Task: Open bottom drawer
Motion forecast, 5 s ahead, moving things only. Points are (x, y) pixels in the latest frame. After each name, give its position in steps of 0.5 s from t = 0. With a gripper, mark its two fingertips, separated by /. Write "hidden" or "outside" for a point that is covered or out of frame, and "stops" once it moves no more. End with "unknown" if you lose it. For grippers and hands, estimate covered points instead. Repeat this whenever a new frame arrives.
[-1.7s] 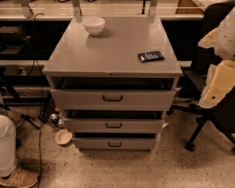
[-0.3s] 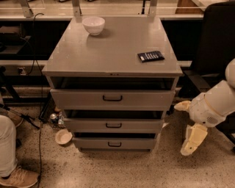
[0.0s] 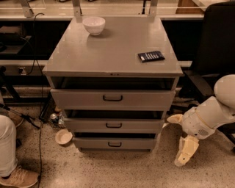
robot gripper with yellow fingers: (167, 120)/(178, 164) (165, 124)/(176, 167) (160, 134)/(172, 173) (155, 145)/(168, 180) (154, 149)/(166, 184) (153, 151)/(163, 185) (150, 150)/(158, 182) (147, 148)/(154, 178) (146, 147)/(153, 178) (144, 145)/(150, 177) (143, 142)/(147, 173)

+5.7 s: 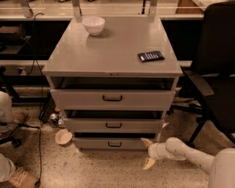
gray drawer with black handle: (115, 141) (115, 141) (115, 141) (115, 141) (115, 141) (114, 142) (114, 146) stops
robot gripper with yellow fingers: (141, 139)/(144, 169) (138, 137)/(142, 166) (136, 135)/(139, 164) (134, 134)/(137, 159) (131, 135)/(133, 154) (135, 138)/(136, 150) (138, 146)/(139, 154) (139, 145)/(139, 153) (139, 147)/(140, 154) stops

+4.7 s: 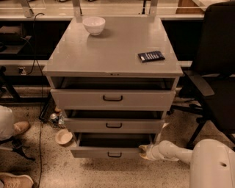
robot gripper with yellow fingers: (139, 147)/(140, 154) (139, 148)/(140, 155) (140, 151)/(140, 158) (141, 151)/(141, 158) (142, 152)/(142, 160) (142, 151)/(142, 164) (141, 151)/(142, 169) (142, 144)/(144, 174) (139, 145)/(142, 172) (136, 147)/(140, 170) (136, 149)/(140, 167)

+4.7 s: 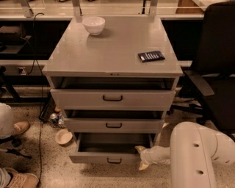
robot gripper with yellow fingers: (135, 147)/(140, 170) (137, 149)/(140, 166) (139, 152)/(141, 162) (144, 155)/(145, 165) (146, 157)/(146, 167) (146, 158)/(147, 168) stops

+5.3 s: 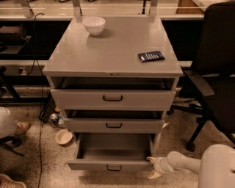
gray drawer with black handle: (114, 153) (114, 153) (114, 153) (114, 153) (114, 153) (114, 154) (114, 156) (114, 158) stops
robot gripper with yellow fingers: (146, 158)/(148, 178) (148, 152)/(153, 184) (145, 152)/(150, 184) (142, 155)/(147, 184) (141, 158)/(143, 178) (142, 161)/(143, 173) (142, 163)/(144, 173) (144, 166)/(145, 177) (145, 168)/(146, 178) (146, 167)/(148, 183) (146, 167)/(150, 187)

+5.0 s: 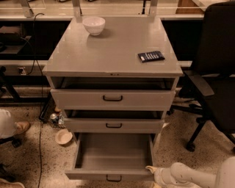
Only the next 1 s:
robot gripper with yellow fingers: (146, 167)/(150, 187) (153, 157)/(159, 187) (162, 148)/(165, 182)

